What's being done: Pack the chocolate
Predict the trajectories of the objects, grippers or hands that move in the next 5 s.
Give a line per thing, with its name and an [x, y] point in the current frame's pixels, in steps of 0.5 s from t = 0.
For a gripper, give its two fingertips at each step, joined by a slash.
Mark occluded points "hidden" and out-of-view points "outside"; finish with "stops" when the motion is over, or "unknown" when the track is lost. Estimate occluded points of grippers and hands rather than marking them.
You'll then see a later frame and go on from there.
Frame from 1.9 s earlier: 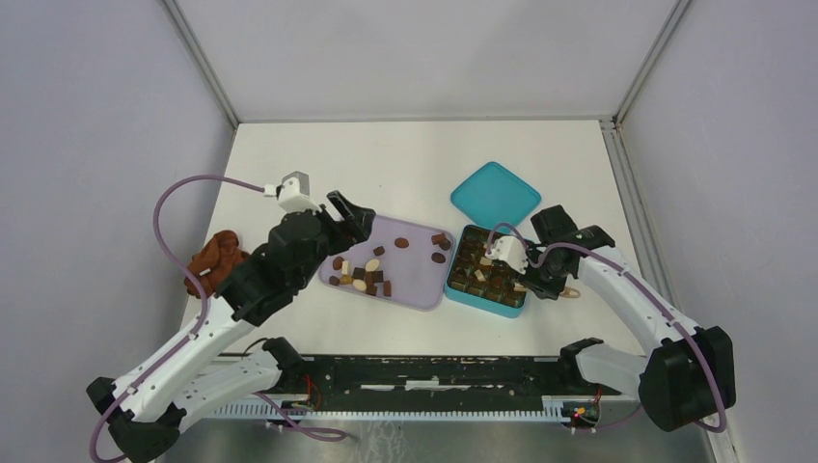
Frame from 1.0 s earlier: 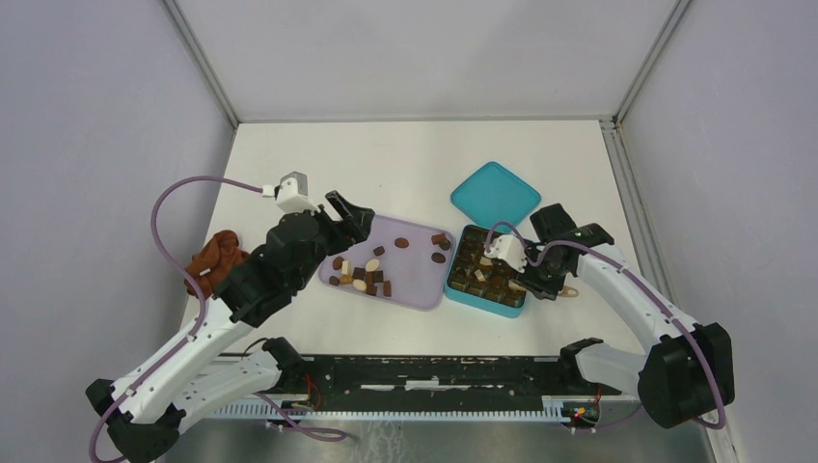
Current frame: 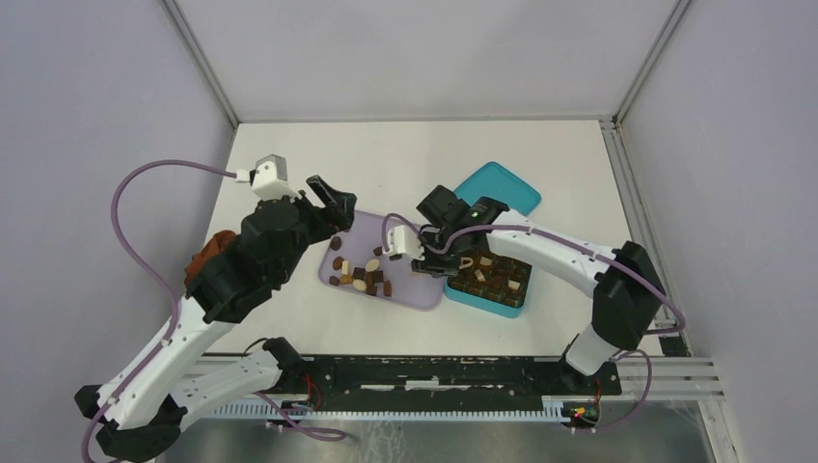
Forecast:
wooden tongs: [436, 265] [409, 269] [405, 269] [402, 270] [399, 271] [393, 271] [390, 270] [391, 270] [393, 268] [411, 261] [451, 270]
robot's left gripper: [321, 207]/[352, 195] [310, 210]/[340, 197] [304, 214]/[334, 202] [304, 216]/[333, 203] [304, 216]/[334, 204] [304, 216]/[334, 204] [305, 216]/[334, 204] [306, 216]/[336, 204] [306, 215]/[336, 203] [307, 215]/[336, 203] [317, 214]/[347, 202]
robot's right gripper: [434, 275]/[433, 264] [410, 277]/[409, 267] [410, 273]/[408, 263] [410, 276]/[409, 264] [405, 277]/[403, 264] [403, 279]/[401, 264] [399, 278]/[397, 263] [397, 277]/[396, 267] [398, 274]/[397, 264] [413, 264]/[412, 254] [478, 267]/[479, 257]

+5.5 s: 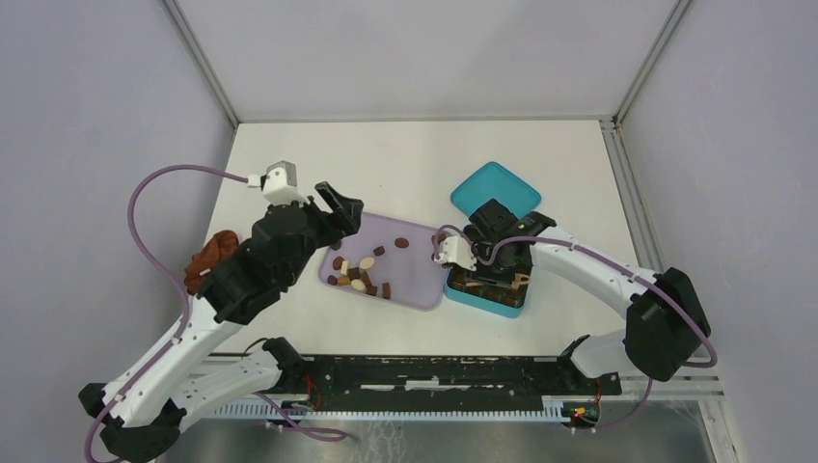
wooden tongs: [495, 280] [490, 279] [486, 274] [449, 261] [411, 247] [404, 247] [398, 248] [394, 249] [394, 249] [397, 250] [409, 252]
robot's left gripper: [329, 212]/[359, 201] [328, 213]/[358, 202] [328, 213]/[358, 203] [324, 213]/[354, 202] [305, 217]/[334, 204] stops
robot's right gripper: [492, 286]/[492, 276] [485, 287]/[485, 273] [481, 282]/[481, 269] [441, 259]/[440, 246] [412, 254]/[411, 242] [407, 256]/[406, 244] [406, 255]/[406, 242] [404, 255]/[403, 244] [403, 253]/[403, 245] [403, 257]/[402, 250] [411, 260]/[410, 252]

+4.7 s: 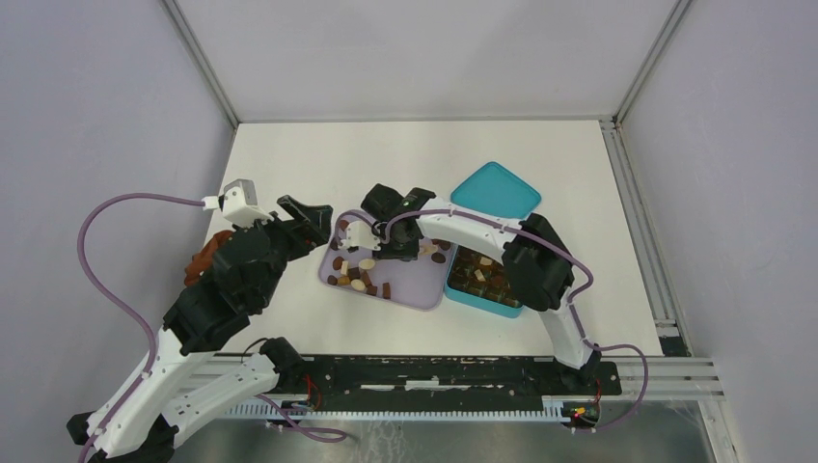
wooden tongs: [400, 251] [432, 253] [483, 258] [521, 261] [532, 257] [538, 255] [538, 254] [535, 249] [533, 247] [533, 259] [533, 270]
robot's left gripper: [300, 219]/[330, 206] [304, 218]/[333, 205] [331, 216]/[360, 205] [398, 231]/[423, 228] [443, 258]/[461, 259] [457, 250]/[466, 251] [460, 247]/[460, 247] [455, 237]/[455, 237] [455, 227]/[455, 227] [461, 240]/[461, 240] [460, 243]/[467, 245]
robot's right gripper: [406, 259]/[405, 251] [421, 260]/[420, 251] [488, 269]/[489, 260] [516, 266]/[519, 258] [525, 260]/[528, 252] [530, 258]/[533, 250] [529, 257]/[532, 250] [525, 251]/[527, 243] [521, 250]/[523, 242] [523, 263]/[524, 255] [525, 277]/[526, 270]

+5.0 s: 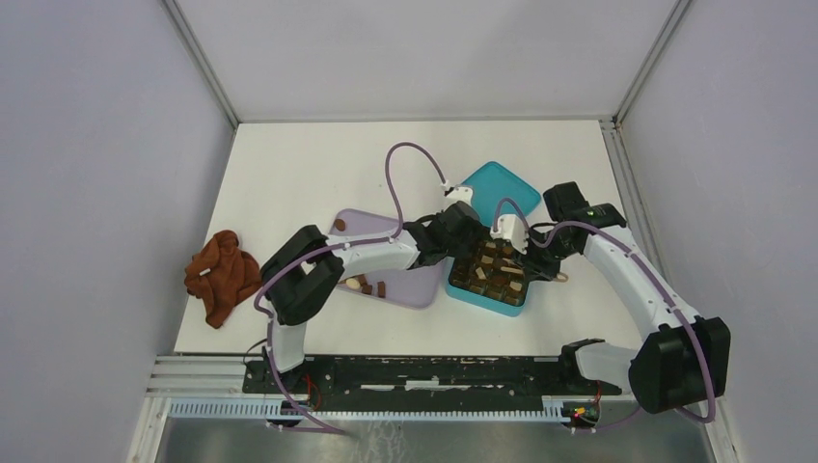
wooden tongs: [533, 271] [524, 279] [514, 279] [504, 265] [495, 250] [456, 230] [436, 218] stops
robot's left gripper: [460, 243]/[468, 244] [430, 219]/[453, 221] [373, 219]/[402, 215] [361, 225]/[390, 220] [349, 225]/[378, 219] [338, 230]/[362, 221] [380, 235]/[394, 221] [399, 204]/[409, 190] [409, 198]/[411, 194] stops
robot's right gripper: [525, 277]/[526, 270] [517, 286]/[517, 278] [510, 293]/[509, 285] [508, 294]/[507, 282] [483, 258]/[483, 249] [436, 236]/[437, 226] [426, 221]/[427, 212] [418, 219]/[419, 210] [416, 221]/[417, 212] stops

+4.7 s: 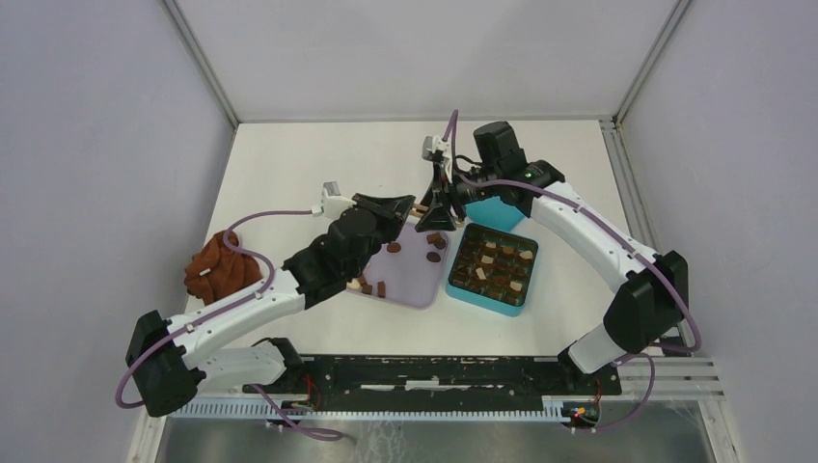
wooden tongs: [433, 214] [433, 214] [432, 215] [430, 228] [413, 252] [404, 272] [402, 281] [397, 286] [393, 288] [394, 285] [399, 271]
robot's left gripper: [410, 199]/[411, 197] [411, 199]/[411, 197] [403, 215]/[410, 191] [339, 192]/[361, 171] [308, 185]/[338, 168] [298, 202]/[327, 185] [297, 205]/[326, 188] [292, 210]/[321, 194] stops
robot's right gripper: [415, 228]/[416, 212] [412, 221]/[413, 211] [411, 221]/[412, 214] [418, 233]/[419, 222] [411, 261]/[411, 248] [411, 286]/[408, 273] [411, 289]/[408, 279] [401, 294]/[399, 287] [398, 295]/[396, 289] [403, 290]/[402, 283] [412, 275]/[411, 268]

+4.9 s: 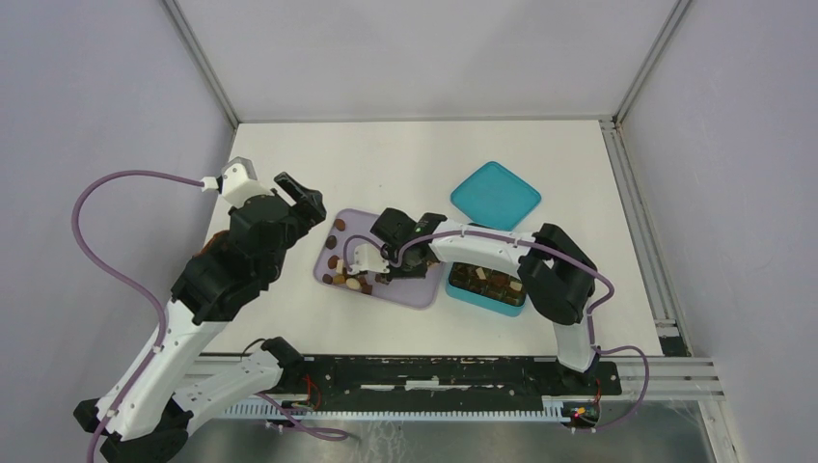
wooden tongs: [399, 271] [398, 272] [396, 272] [393, 272] [391, 272] [395, 268] [443, 259] [502, 252] [534, 256] [537, 262] [536, 263]
robot's left gripper: [289, 211]/[317, 193] [289, 211]/[317, 193] [289, 211]/[317, 193] [288, 212]/[316, 193] [289, 212]/[316, 193] [290, 212]/[317, 194] [295, 213]/[319, 196] [371, 213]/[396, 204] [442, 239]/[458, 241] [454, 246]/[466, 248] [459, 245]/[459, 245]
robot's right gripper: [411, 275]/[410, 269] [409, 277]/[408, 265] [408, 283]/[407, 271] [400, 282]/[399, 272] [401, 281]/[400, 270] [400, 279]/[400, 270] [421, 257]/[421, 249] [492, 257]/[494, 249] [521, 261]/[524, 253] [522, 267]/[524, 260] [522, 270]/[523, 263]

